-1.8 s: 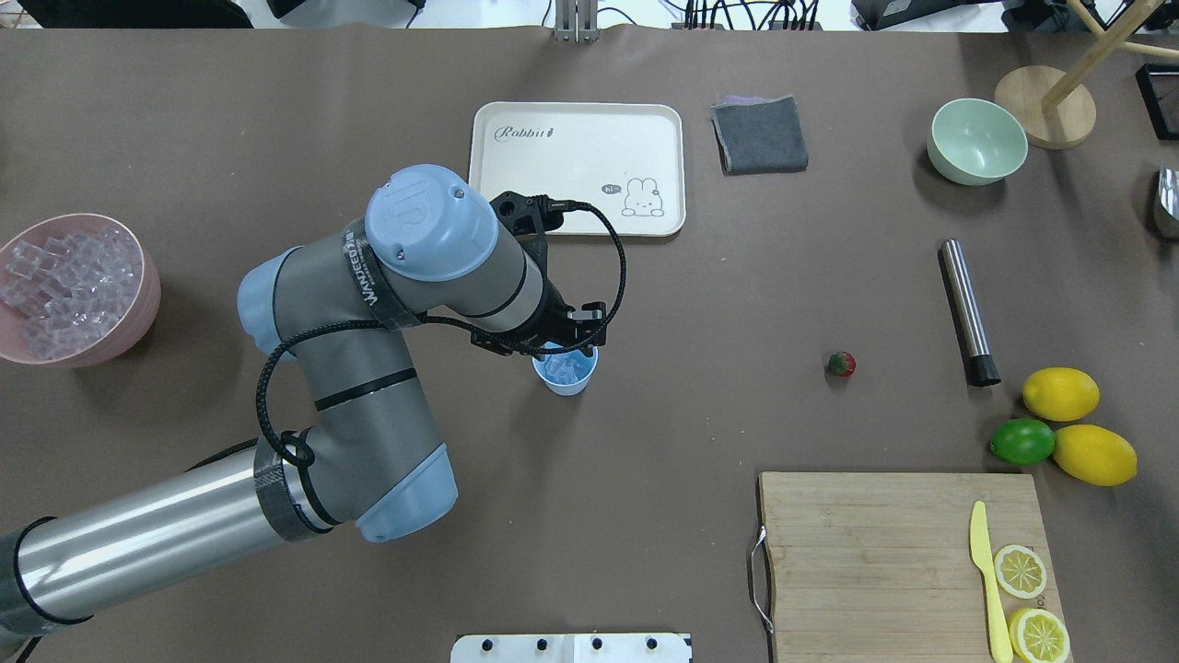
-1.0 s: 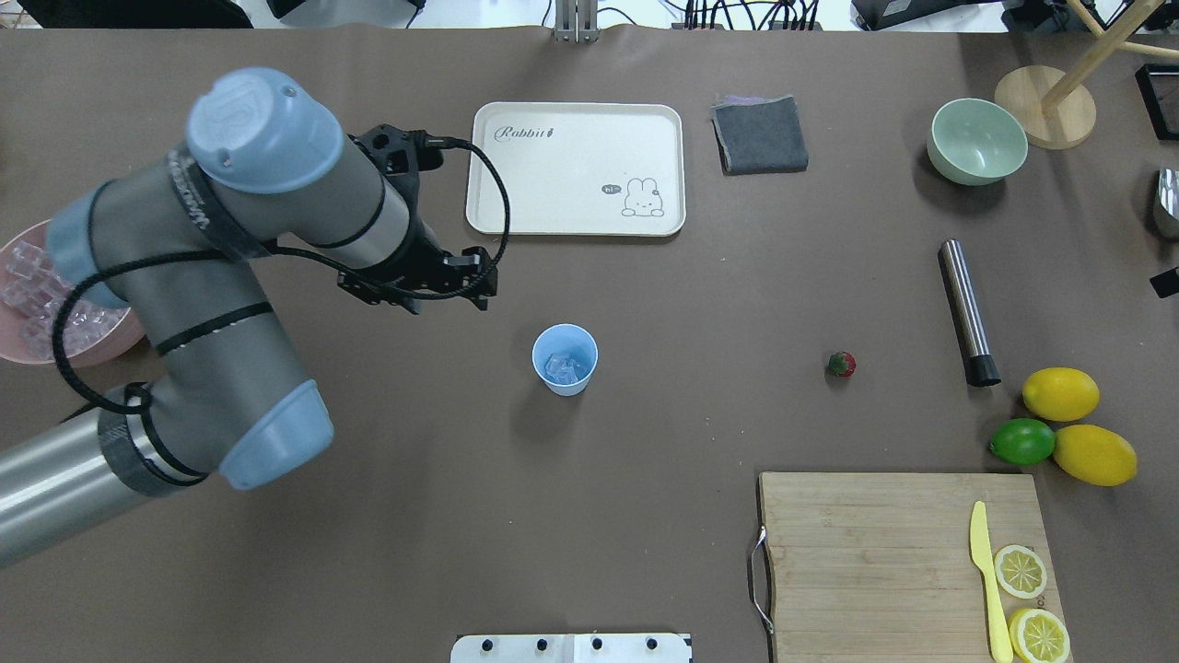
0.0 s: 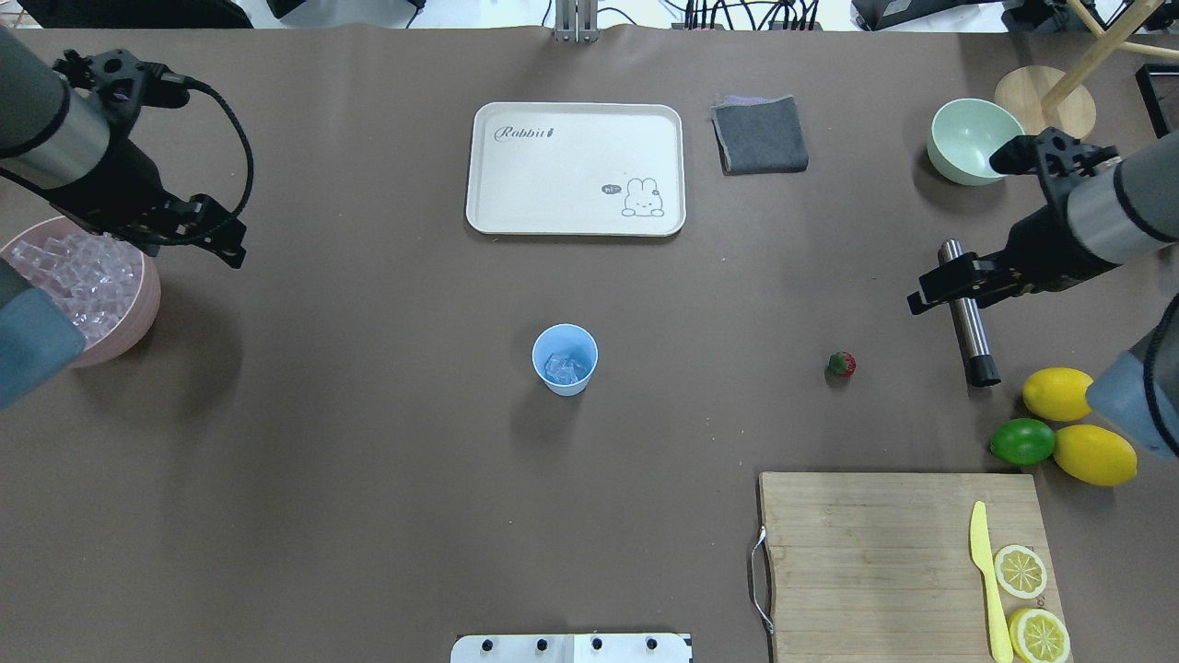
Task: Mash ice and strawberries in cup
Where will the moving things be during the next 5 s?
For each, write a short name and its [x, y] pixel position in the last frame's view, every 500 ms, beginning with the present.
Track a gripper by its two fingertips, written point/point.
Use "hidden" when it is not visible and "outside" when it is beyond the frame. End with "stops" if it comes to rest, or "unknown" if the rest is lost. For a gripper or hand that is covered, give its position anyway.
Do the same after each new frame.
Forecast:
robot's left gripper: [165, 249]/[242, 260] [93, 243]/[171, 256] [86, 239]/[164, 252] [69, 244]/[148, 257] outside/[56, 253] outside outside outside outside outside outside
robot's right gripper: [909, 310]/[970, 304] [834, 344]/[897, 337] [819, 362]/[882, 352] [812, 373]/[870, 364] [815, 375]/[863, 367] [818, 375]/[859, 368] [826, 375]/[849, 371] [801, 358]/[824, 354] [710, 344]/[734, 340] [620, 362]/[645, 359] [571, 388]/[597, 385]

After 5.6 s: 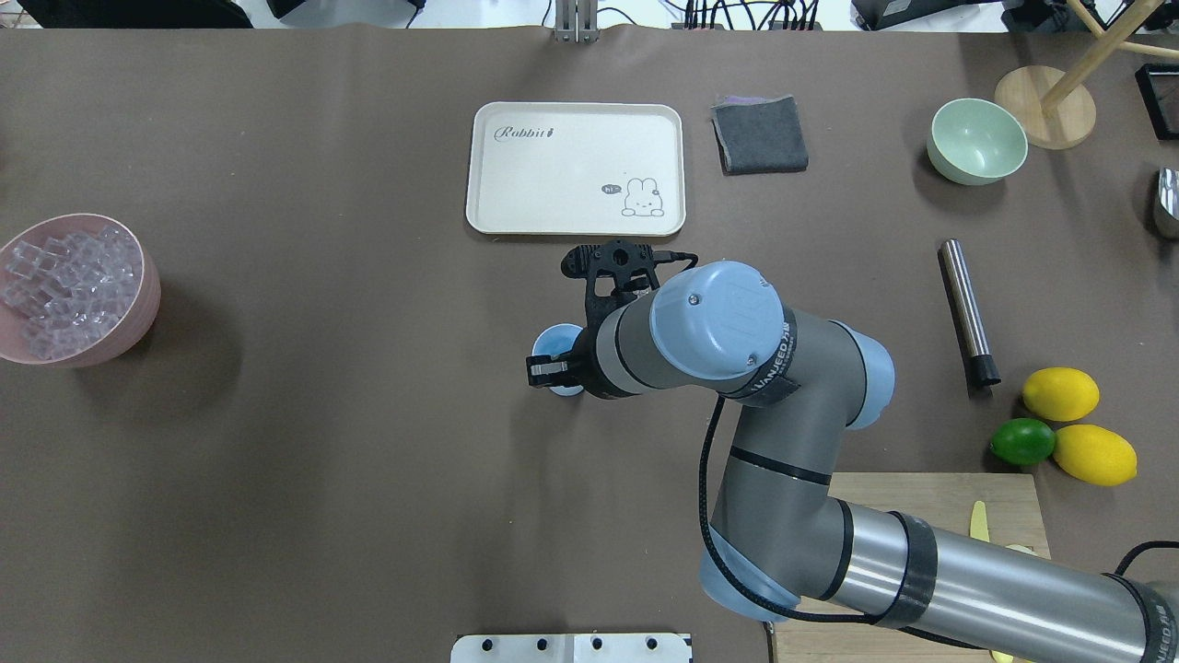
robot's right gripper: [543, 379]/[569, 377] [536, 361]/[562, 358] [528, 347]/[594, 345] [604, 296]/[679, 298] [769, 265]/[839, 263] [894, 254]/[963, 252] [933, 251]/[1000, 252] [938, 254]/[1002, 257] [932, 268]/[992, 270] [933, 277]/[981, 279] [936, 283]/[971, 284]

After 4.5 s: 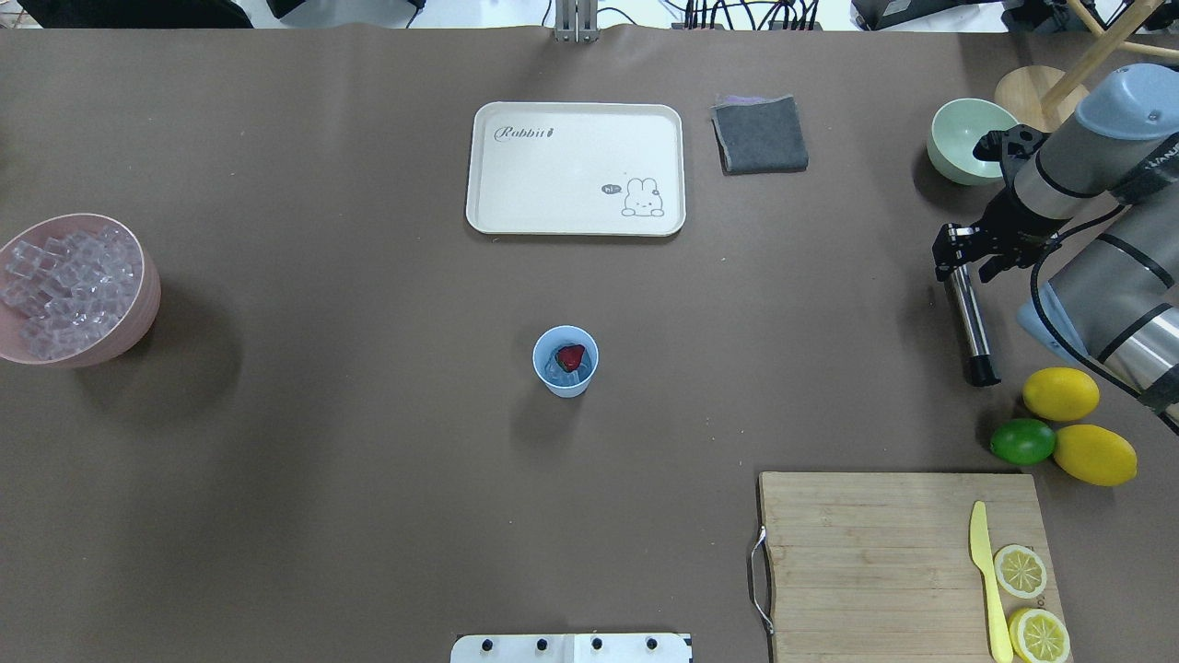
steel muddler with black tip: [967, 313] [966, 313] [965, 313] [953, 303] [917, 275] [842, 258] [751, 244] [674, 233] [617, 231] [582, 236] [571, 243]
robot's right gripper: [934, 278]/[980, 279] [936, 283]/[971, 284] [942, 285]/[961, 286] [930, 274]/[949, 275] [892, 240]/[910, 239] [818, 222]/[838, 223] [730, 202]/[751, 204] [639, 199]/[662, 197] [602, 186]/[625, 183] [553, 205]/[576, 199] [556, 205]/[579, 197]

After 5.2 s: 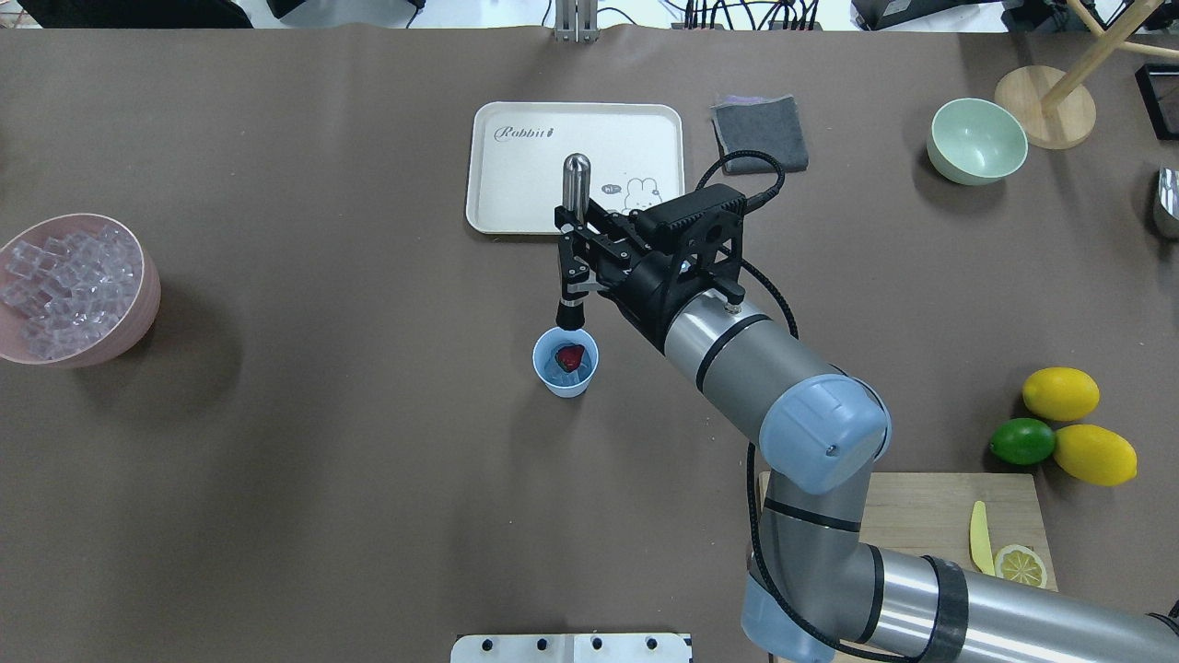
steel muddler with black tip: [573, 243] [563, 273] [565, 285] [567, 294] [567, 296] [564, 291] [559, 280] [563, 286] [567, 295] [580, 288] [633, 253]
robot's right gripper: [554, 214]/[577, 207] [543, 246]/[565, 238] [547, 251]/[569, 242] [547, 269]/[568, 260] [546, 271]/[567, 262] [544, 269]/[565, 260] [538, 249]/[560, 240] [542, 259]/[564, 251] [546, 270]/[568, 261] [546, 271]/[567, 263] [539, 251]/[561, 242]

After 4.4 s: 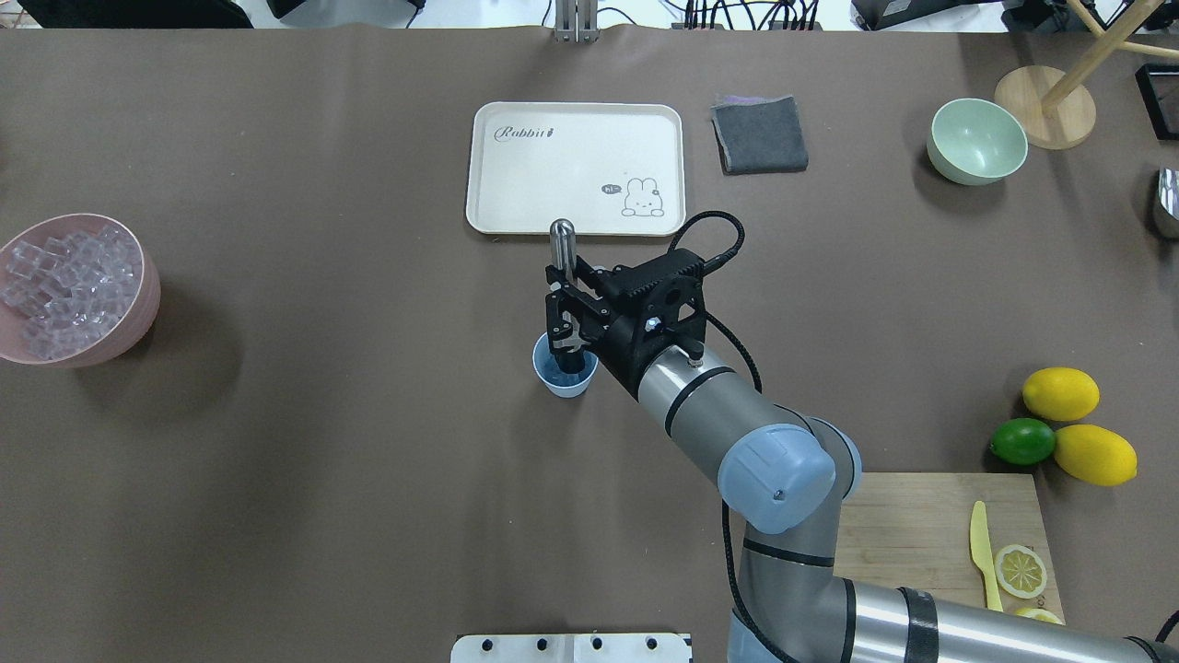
steel muddler with black tip: [567, 296] [621, 262] [674, 227] [746, 214] [871, 265] [987, 313] stops
robot's right gripper: [546, 271]/[567, 262] [541, 260]/[563, 251] [573, 195]/[595, 186] [755, 168]/[775, 161] [919, 222]/[938, 219] [965, 284]/[985, 282] [954, 276]/[973, 275] [959, 278]/[978, 277] [962, 279]/[991, 277] [985, 244]/[1049, 245] [1086, 190]/[1152, 193]

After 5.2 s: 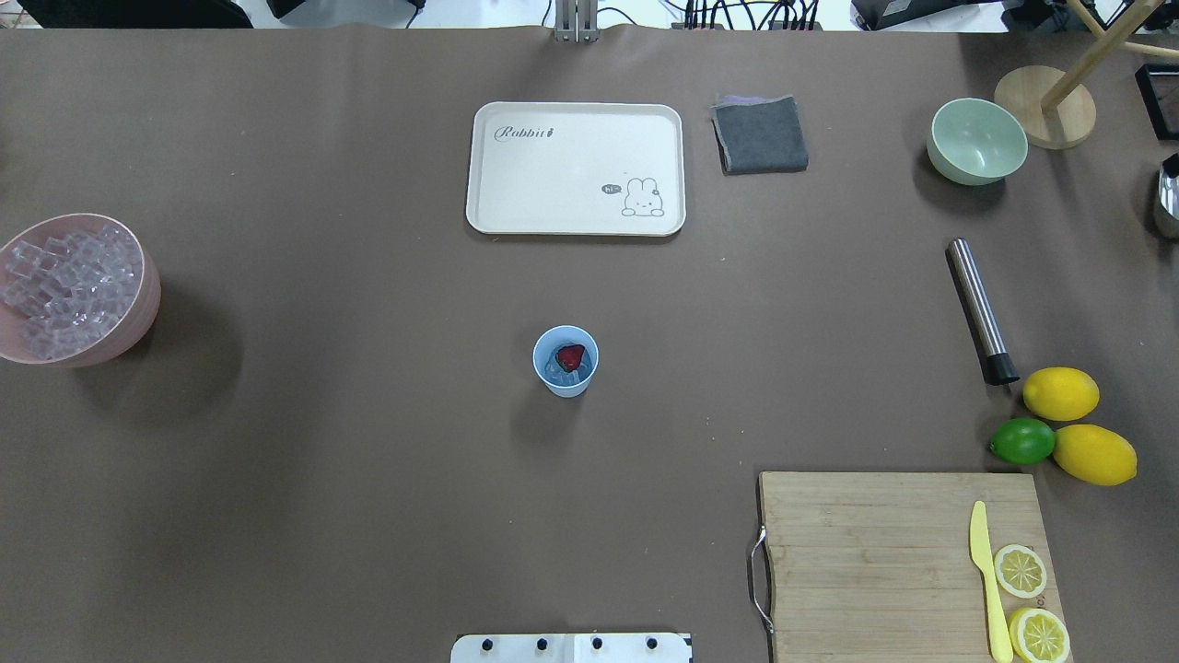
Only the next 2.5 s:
robot's right gripper: [1170, 176]/outside outside outside outside stops

